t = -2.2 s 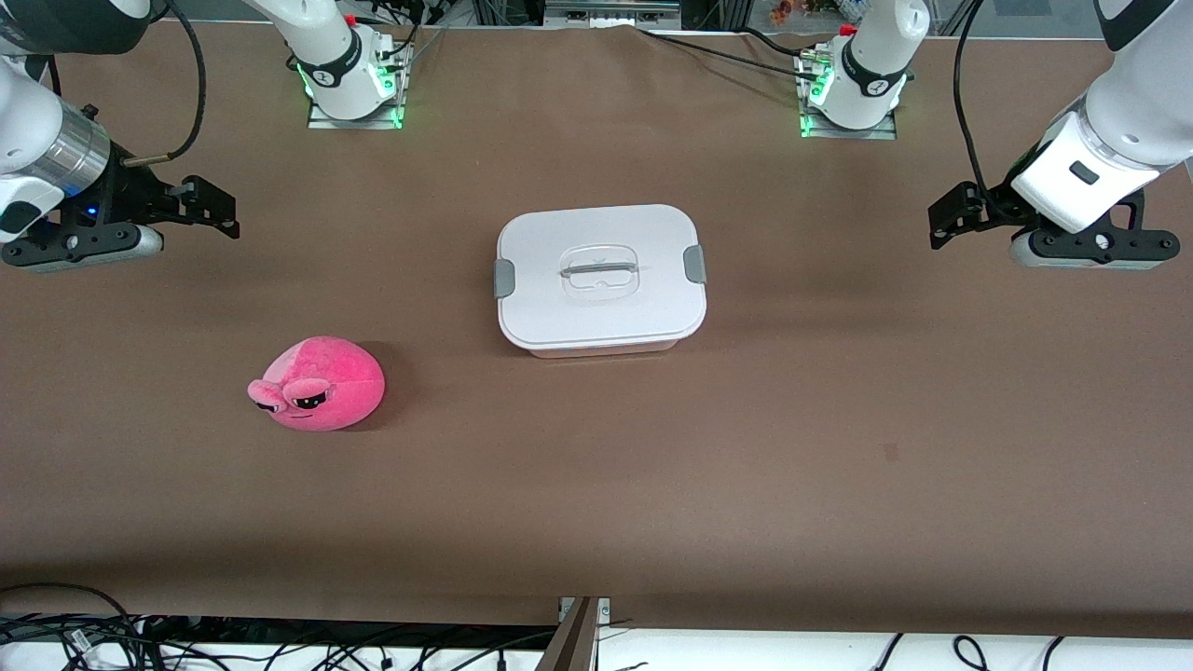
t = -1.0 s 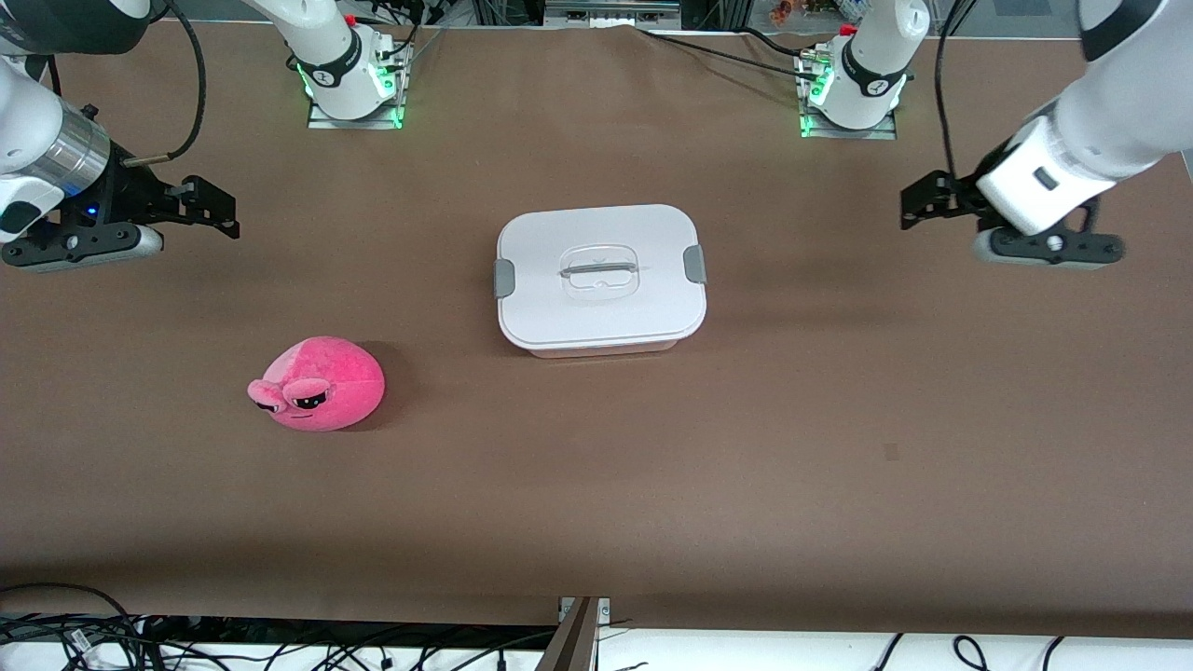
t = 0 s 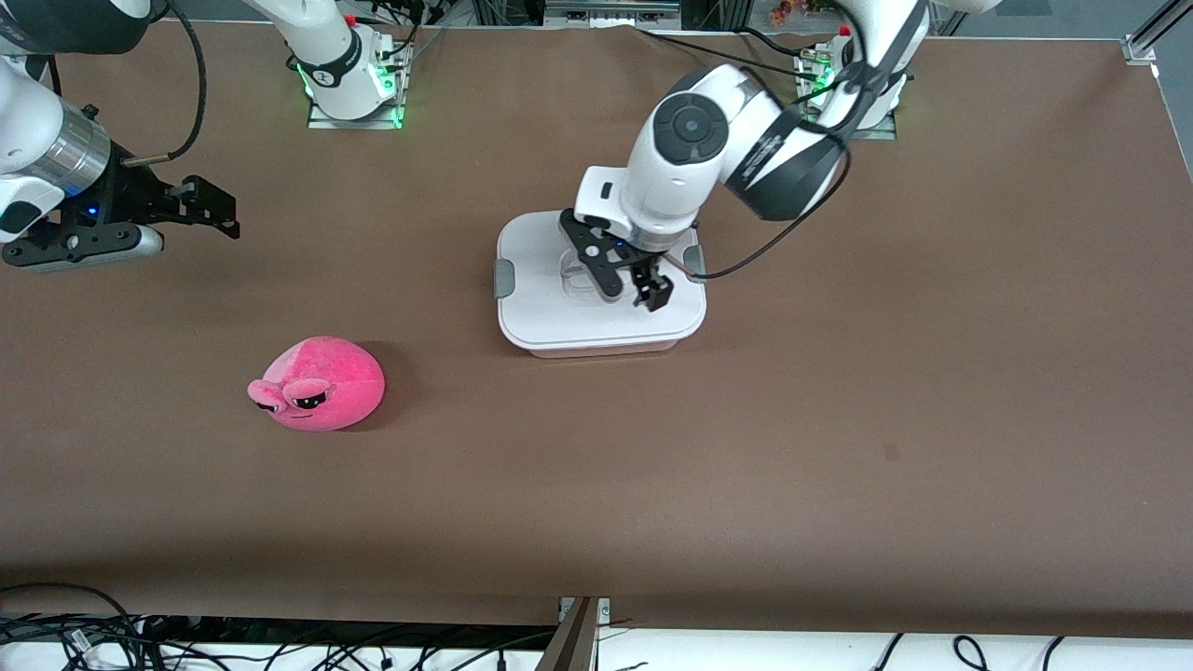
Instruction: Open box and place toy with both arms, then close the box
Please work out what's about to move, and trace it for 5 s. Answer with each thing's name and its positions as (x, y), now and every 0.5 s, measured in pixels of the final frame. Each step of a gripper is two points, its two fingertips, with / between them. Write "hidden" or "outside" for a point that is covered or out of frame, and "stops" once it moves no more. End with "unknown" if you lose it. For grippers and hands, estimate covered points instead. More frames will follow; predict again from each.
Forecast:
white box lid with handle: (600, 276) (600, 276) (600, 276) (598, 257) (699, 235) (820, 241) (916, 263) (989, 280) stops
robot's left gripper: (609, 250)/(639, 299) (591, 236)/(606, 287) (597, 254)/(602, 273) (594, 253)/(595, 257) (657, 187)/(658, 192) (903, 242)/(905, 247) (988, 265)/(989, 270) stops
robot's right gripper: (164, 244)/(234, 233) (164, 244)/(234, 233) (164, 244)/(234, 233) (164, 244)/(234, 233) (164, 244)/(234, 233) (166, 244)/(236, 233) (206, 274)/(273, 263) (265, 343)/(322, 335) (280, 367)/(334, 360) (287, 376)/(327, 371) (307, 370)/(315, 369)

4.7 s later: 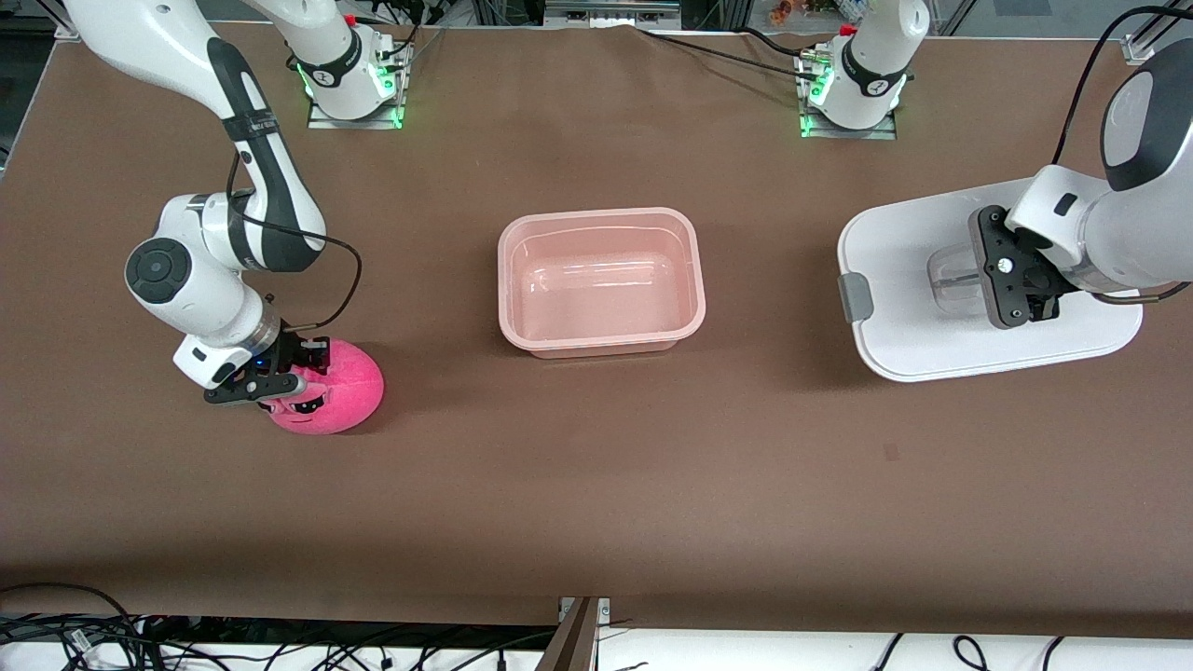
white box lid with handle: (988, 280) (987, 280) (986, 280) (986, 280) (988, 280) (987, 280) (983, 280) (986, 280) (986, 280) (967, 278) (800, 288)
pink plush toy: (322, 386) (345, 374) (377, 355) (440, 311) (503, 276) (545, 276) (565, 293) (587, 294) (602, 293) stops
robot's left gripper: (992, 270)/(993, 275) (990, 270)/(991, 275) (989, 270)/(990, 275) (990, 270)/(990, 275) (991, 270)/(992, 275) (992, 270)/(993, 275) (986, 270)/(987, 275) (990, 270)/(991, 275) (989, 270)/(990, 275) (973, 269)/(973, 274) (804, 277)/(804, 282)
robot's right gripper: (295, 375)/(322, 371) (313, 371)/(319, 369) (350, 337)/(356, 334) (412, 283)/(415, 278) (511, 239)/(511, 234) (541, 258)/(541, 253) (562, 290)/(562, 283) (597, 315)/(601, 278) (603, 322)/(616, 278) (465, 334)/(513, 287) (253, 307)/(324, 273)

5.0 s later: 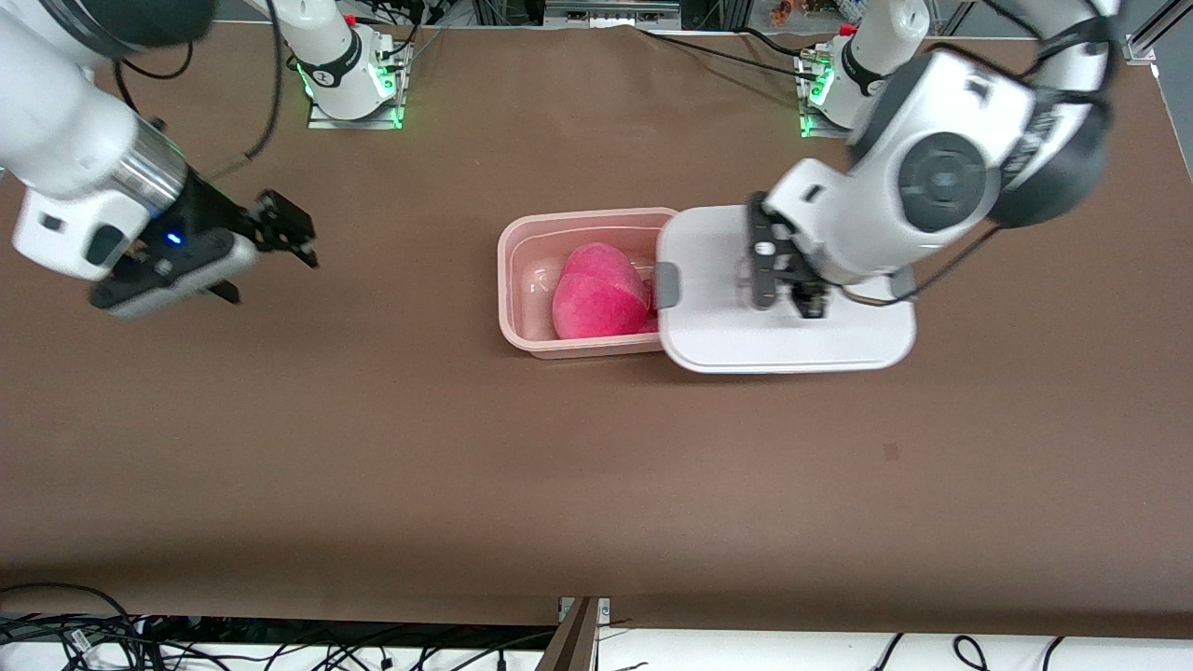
white box lid with handle: (785, 289) (677, 287) (609, 280) stops
robot's left gripper: (786, 275)/(787, 280) (629, 266)/(629, 270) (607, 269)/(607, 273) stops
robot's right gripper: (241, 296)/(312, 264) (165, 210)/(240, 196) (150, 213)/(227, 203) (144, 218)/(221, 210) (138, 218)/(216, 210) (135, 218)/(214, 211) (135, 219)/(213, 212) (141, 226)/(218, 218) (131, 226)/(210, 220) stops

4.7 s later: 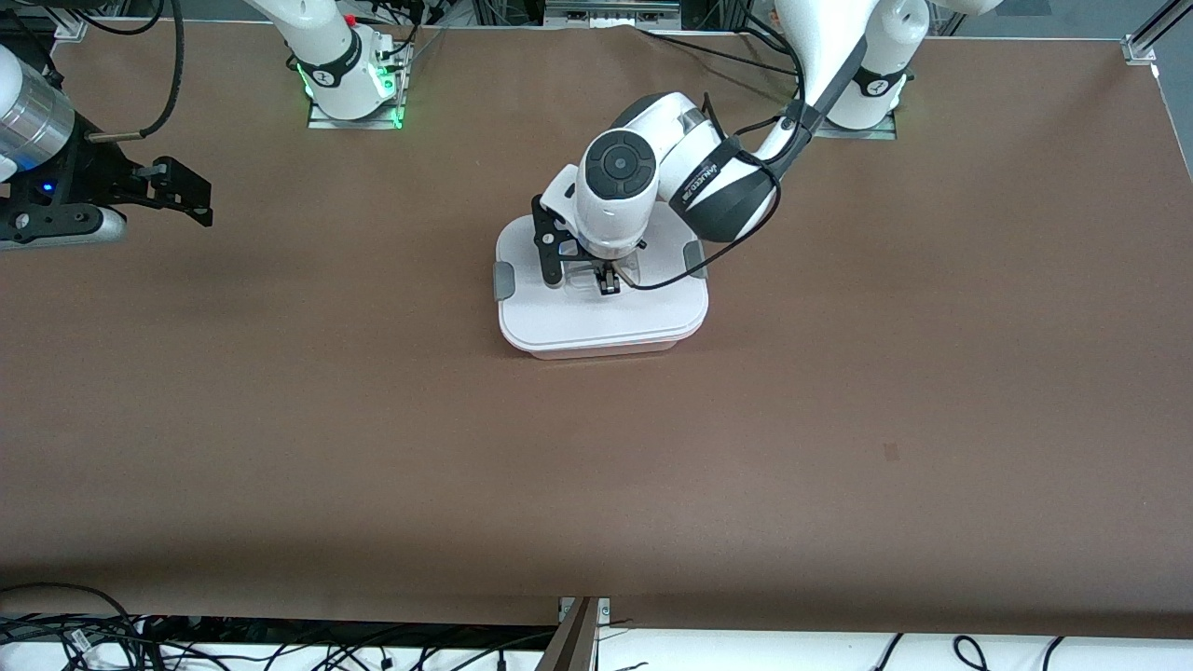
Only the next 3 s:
robot's left gripper: (599, 265)/(600, 269) (599, 268)/(600, 272) (599, 268)/(600, 276) (631, 214)/(651, 262) (833, 254)/(888, 302) (928, 246)/(1007, 268) (963, 243)/(1043, 252)
robot's right gripper: (128, 226)/(207, 221) (121, 226)/(201, 221) (117, 226)/(197, 221) (91, 224)/(170, 223) stops

